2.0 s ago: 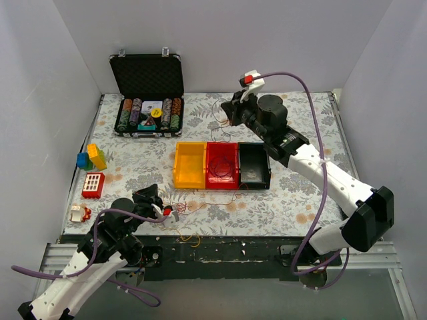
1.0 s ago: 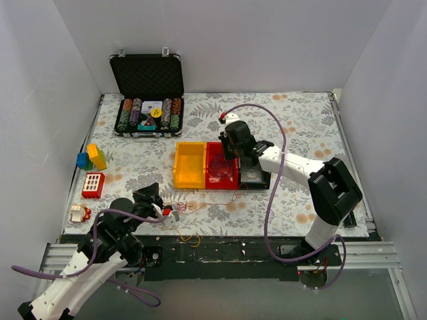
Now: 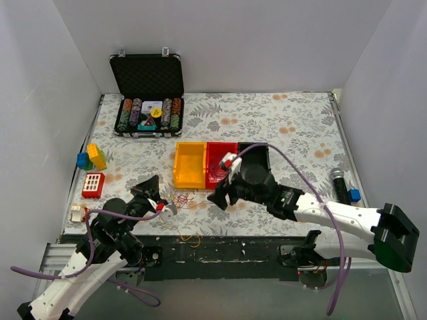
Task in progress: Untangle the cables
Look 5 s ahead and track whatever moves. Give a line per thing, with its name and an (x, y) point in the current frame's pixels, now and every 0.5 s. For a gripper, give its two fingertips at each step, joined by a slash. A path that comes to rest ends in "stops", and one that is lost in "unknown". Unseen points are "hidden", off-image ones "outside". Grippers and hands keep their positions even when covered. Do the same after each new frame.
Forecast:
red cable: (187, 201) (184, 201) (182, 200) (188, 198) (210, 192) (239, 178) (265, 167) (260, 155) (236, 171) (214, 187) (204, 194)
yellow cable: (181, 222) (181, 222) (181, 222) (180, 218) (181, 209) (170, 190) (147, 177) (154, 192) (174, 215) (177, 228) (177, 231)
robot's left gripper: (158, 176)/(158, 176) (157, 175)/(158, 176) (157, 175)/(158, 176) (157, 174)/(158, 175) (154, 169)/(154, 170) (143, 150)/(144, 151) (93, 123)/(94, 123) (144, 143)/(145, 144) (172, 176)/(181, 197) (179, 158)/(189, 189) (205, 161)/(206, 192)
robot's right gripper: (207, 197)/(217, 184) (199, 214)/(205, 197) (184, 208)/(188, 196) (186, 205)/(186, 205) (218, 199)/(218, 199) (250, 188)/(250, 188) (279, 181)/(279, 181) (269, 166)/(269, 166) (240, 165)/(240, 165) (222, 183)/(222, 183) (208, 192)/(208, 192)

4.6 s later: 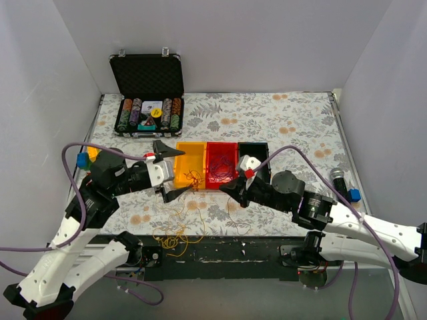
red cable: (209, 189) (203, 196) (199, 199) (198, 196) (205, 197) (210, 196) (208, 179) (202, 161) (198, 166) (197, 176) (198, 185)
robot's left gripper: (186, 154)/(194, 186) (210, 164)/(209, 192) (213, 175)/(211, 193) (213, 183)/(213, 186) (212, 169)/(212, 170) (204, 137)/(204, 138) (188, 117)/(197, 127) (166, 123)/(191, 142) (141, 121)/(171, 134) (135, 119)/(167, 131) (133, 116)/(165, 129)
robot's right gripper: (218, 187)/(218, 187) (206, 194)/(206, 194) (204, 192)/(204, 192) (203, 189)/(203, 189) (205, 191)/(205, 190) (213, 194)/(213, 194) (218, 170)/(218, 170) (200, 119)/(200, 119) (189, 122)/(189, 122) (189, 134)/(189, 134) (188, 161)/(188, 161)

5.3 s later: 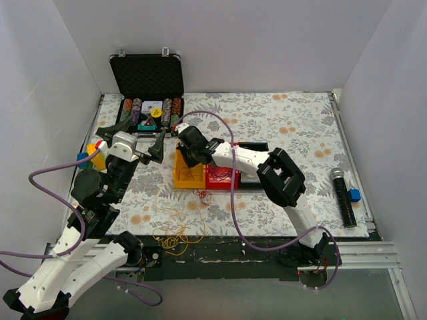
red cable: (198, 187) (198, 187) (198, 186) (196, 183) (195, 182) (193, 174) (188, 164) (191, 169) stops
yellow cable: (176, 231) (176, 231) (176, 231) (176, 231) (176, 231) (176, 231) (176, 231) (176, 231) (176, 231) (178, 228) (183, 218)
robot's left gripper: (133, 116)/(165, 128) (133, 116)/(165, 129) (132, 116)/(164, 128) (134, 116)/(166, 130) (144, 124)/(173, 140) (146, 128)/(174, 144) (146, 129)/(174, 145) (150, 135)/(175, 153) (166, 154)/(184, 177) (167, 159)/(183, 183) (167, 164)/(182, 189)
robot's right gripper: (188, 162)/(188, 162) (188, 167)/(193, 164) (179, 154)/(189, 150) (206, 193)/(219, 185) (202, 199)/(213, 192) (198, 179)/(198, 179) (190, 162)/(200, 156) (193, 195)/(202, 183) (196, 219)/(202, 207) (196, 203)/(196, 203) (200, 165)/(200, 165)

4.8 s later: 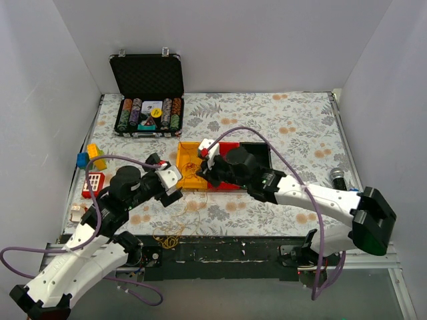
yellow cable: (180, 222) (187, 210) (202, 174) (223, 151) (234, 149) (239, 154) (244, 153) (250, 151) (260, 132) (283, 111) (330, 83)
robot's left gripper: (167, 163)/(182, 187) (169, 173)/(180, 198) (174, 190)/(177, 216) (175, 195)/(175, 221) (186, 202)/(184, 227) (214, 213)/(210, 236) (222, 219)/(219, 238) (221, 226)/(221, 227) (192, 199)/(192, 200) (166, 211)/(166, 212) (174, 194)/(174, 195)
robot's right gripper: (196, 173)/(196, 173) (208, 149)/(208, 149) (230, 101)/(230, 101) (265, 63)/(265, 63) (262, 68)/(262, 68) (264, 77)/(264, 77) (280, 78)/(280, 78) (284, 80)/(284, 80) (319, 66)/(319, 66) (349, 38)/(349, 38) (357, 35)/(357, 35)

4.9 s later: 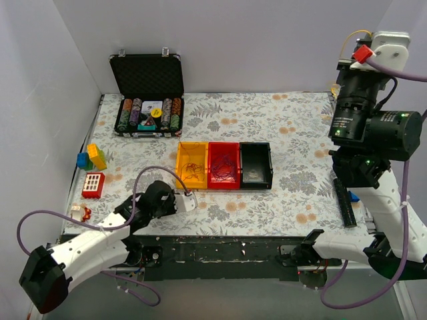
yellow cable: (337, 81) (283, 97) (271, 104) (275, 103) (275, 108) (278, 94) (266, 110) (254, 146) (257, 155) (257, 160) (255, 166)
robot's left gripper: (170, 201)/(170, 201) (181, 180)/(181, 181) (181, 177)/(181, 178) (181, 177)/(181, 178) (181, 177)/(181, 178) (181, 177)/(181, 178) (180, 176)/(181, 177) (180, 175)/(180, 176) (179, 175)/(180, 176) (180, 173)/(180, 174) (185, 171)/(185, 172)
robot's right gripper: (367, 32)/(367, 32) (319, 42)/(319, 42) (299, 51)/(299, 51) (302, 45)/(302, 45) (302, 50)/(302, 50) (314, 27)/(314, 27) (294, 50)/(294, 50) (271, 119)/(271, 119) (292, 132)/(292, 132) (287, 137)/(287, 137) (261, 149)/(261, 149)

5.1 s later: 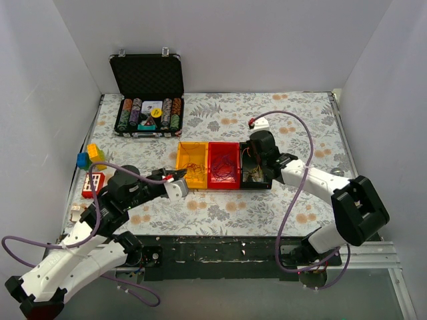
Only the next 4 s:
yellow cable: (254, 167) (256, 165) (249, 166) (237, 165) (230, 162) (249, 160) (255, 158) (255, 162) (256, 165)
robot's left gripper: (187, 170)/(187, 171) (195, 160)/(195, 161) (201, 159)/(201, 160) (204, 158)/(205, 159) (196, 147)/(197, 148) (183, 137)/(200, 154) (186, 143)/(203, 167) (184, 137)/(205, 155) (162, 128)/(186, 133)
robot's right gripper: (256, 151)/(256, 151) (243, 133)/(260, 128) (227, 167)/(233, 157) (210, 170)/(211, 164) (218, 165)/(218, 165) (247, 155)/(247, 155) (256, 148)/(256, 148) (251, 160)/(268, 155) (266, 148)/(285, 145)

